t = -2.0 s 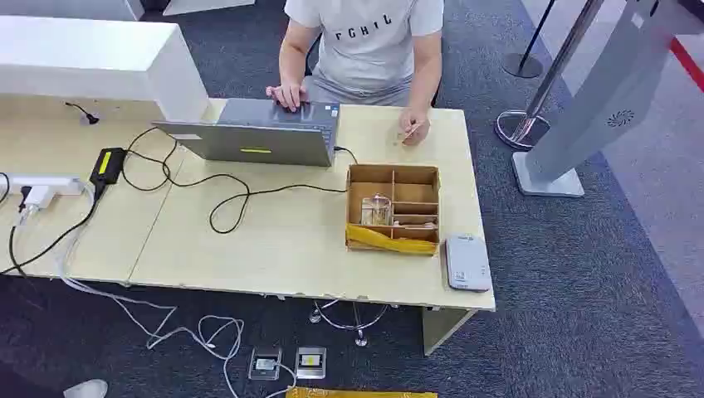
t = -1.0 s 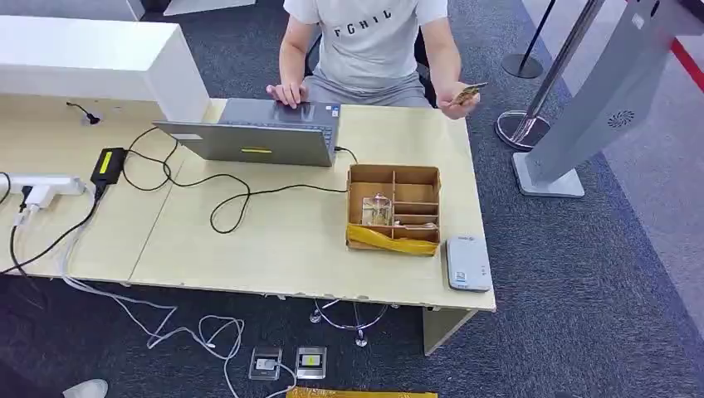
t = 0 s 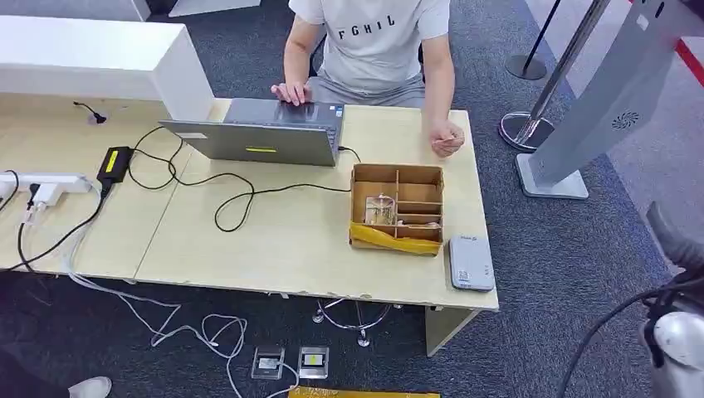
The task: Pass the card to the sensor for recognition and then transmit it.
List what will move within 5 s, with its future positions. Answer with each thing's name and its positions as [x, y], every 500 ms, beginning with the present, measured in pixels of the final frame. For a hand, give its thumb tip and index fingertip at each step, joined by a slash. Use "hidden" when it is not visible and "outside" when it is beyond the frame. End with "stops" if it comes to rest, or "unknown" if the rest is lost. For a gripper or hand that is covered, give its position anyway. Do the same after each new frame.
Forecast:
yellow printed card: [443, 140] [446, 139] [455, 160] [460, 197] hidden [482, 217] [479, 244] hidden hidden hidden [450, 184]
human hand on the right: [449, 137]/[459, 139] [448, 135]/[458, 137] [454, 153]/[464, 155] [462, 183]/[472, 186] [457, 171]/[466, 173] [442, 149]/[449, 151] [425, 154]/[434, 159] [420, 155]/[429, 160] [419, 144]/[428, 149] [418, 130]/[427, 135] [418, 118]/[426, 124]
five-fingered robot hand: [653, 204]/[702, 187] [568, 191]/[611, 147] [473, 221]/[493, 155] [459, 206]/[472, 163] [469, 192]/[475, 178] [477, 210]/[480, 196] [473, 238]/[477, 225] [465, 250]/[468, 235] [458, 231]/[461, 215] [452, 205]/[453, 189] [447, 186]/[448, 166]

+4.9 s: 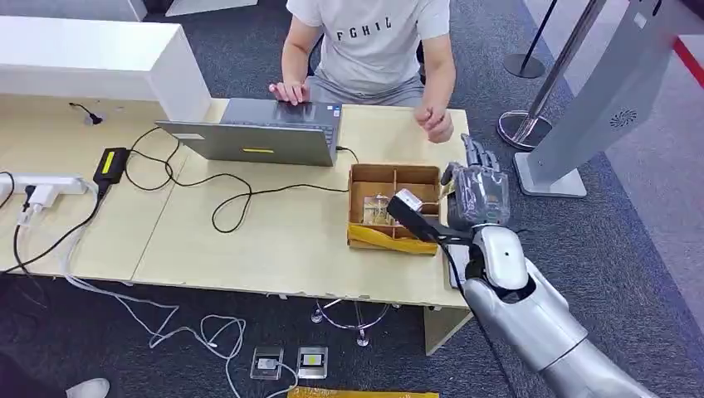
yellow printed card: [453, 188] [439, 166] [424, 143] [409, 121] [406, 126] [403, 131] stops
human hand on the left: [308, 91]/[301, 102] [308, 91]/[301, 102] [307, 91]/[301, 102] [307, 91]/[300, 101] [324, 52]/[318, 57] [342, 14]/[336, 12] [351, 3]/[345, 0] [356, 3]/[349, 0] [358, 3]/[351, 0] [359, 4]/[353, 0] [352, 10]/[349, 3]
human hand on the right: [418, 119]/[427, 124] [418, 117]/[425, 122] [417, 114]/[422, 121] [417, 112]/[420, 119] [411, 123]/[414, 130] [404, 134]/[408, 141] stops
five-fingered robot hand: [448, 185]/[448, 168] [443, 191]/[447, 159] [437, 197]/[446, 149] [432, 203]/[445, 140] [441, 220]/[456, 160] [449, 237]/[466, 180] [437, 249]/[453, 191] [418, 251]/[431, 192] [408, 246]/[419, 187] [412, 245]/[421, 192] [418, 235]/[423, 206]

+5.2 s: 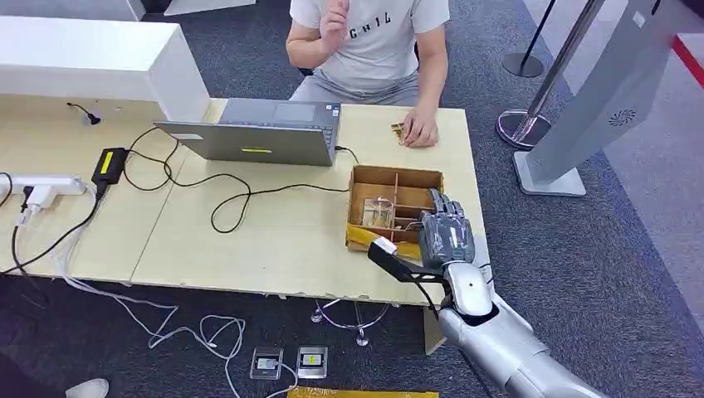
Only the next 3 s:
thin pale card: [420, 225] [412, 204] [404, 183] [398, 177] [397, 167] [407, 144] [416, 122]
human hand on the left: [347, 13]/[347, 4] [326, 46]/[322, 45] [305, 79]/[297, 85] [300, 86]/[290, 89] stops
human hand on the right: [404, 136]/[406, 144] [404, 134]/[408, 141] [405, 131]/[410, 138] [395, 138]/[398, 151] [392, 140]/[394, 155] [402, 131]/[405, 140] [411, 121]/[417, 125]
five-fingered robot hand: [421, 229]/[425, 214] [416, 205]/[418, 190] [410, 181]/[412, 166] [405, 173]/[407, 158] [424, 174]/[430, 158] [476, 181]/[493, 163] [528, 189]/[556, 167]

